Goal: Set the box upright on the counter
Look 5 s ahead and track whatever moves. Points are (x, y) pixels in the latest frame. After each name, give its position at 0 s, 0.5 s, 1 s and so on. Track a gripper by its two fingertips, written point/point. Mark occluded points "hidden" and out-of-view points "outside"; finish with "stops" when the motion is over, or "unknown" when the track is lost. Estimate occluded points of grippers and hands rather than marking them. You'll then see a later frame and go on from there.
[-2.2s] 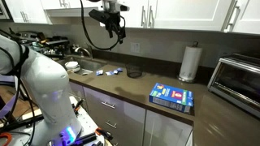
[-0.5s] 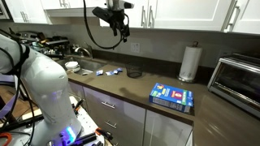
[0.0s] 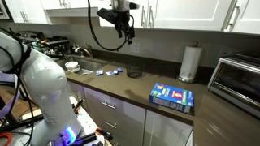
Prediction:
blue cereal box: (171, 97) (171, 97) (171, 97) (171, 97) (171, 97) (171, 97) (171, 97) (168, 97) (164, 96) (160, 96) (152, 94)
gripper: (130, 44)/(121, 38) (149, 44)/(140, 38) (174, 50)/(165, 44) (181, 63)/(176, 55) (176, 73)/(173, 65) (174, 76)/(172, 68) (167, 88)/(166, 81) (163, 95)/(163, 87) (160, 96)/(159, 88) (150, 95)/(150, 87) (140, 93)/(140, 86)

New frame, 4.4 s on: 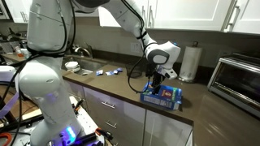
blue cereal box: (161, 96) (154, 95) (146, 93) (140, 92) (140, 92) (140, 92) (140, 92) (140, 92) (139, 92) (137, 91) (134, 90)
gripper: (153, 95)/(152, 87) (142, 93)/(142, 86) (133, 92)/(132, 84) (139, 85)/(136, 78) (150, 80)/(144, 73) (156, 85)/(148, 76) (158, 90)/(150, 80) (163, 94)/(154, 86) (159, 97)/(151, 88) (155, 96)/(148, 86) (150, 93)/(143, 84)

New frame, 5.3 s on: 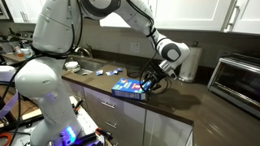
blue cereal box: (131, 89) (130, 89) (134, 85) (139, 84) (145, 83) (148, 82) (148, 81) (147, 79) (144, 78) (142, 78) (139, 77)
gripper: (146, 92)/(142, 86) (144, 89)/(143, 88) (147, 83)/(146, 83) (150, 79)/(150, 78) (153, 74)/(153, 74) (154, 72)/(154, 72) (153, 71)/(152, 71) (148, 68)/(148, 68) (142, 69)/(142, 69) (137, 68)/(137, 68) (134, 65)/(133, 65)

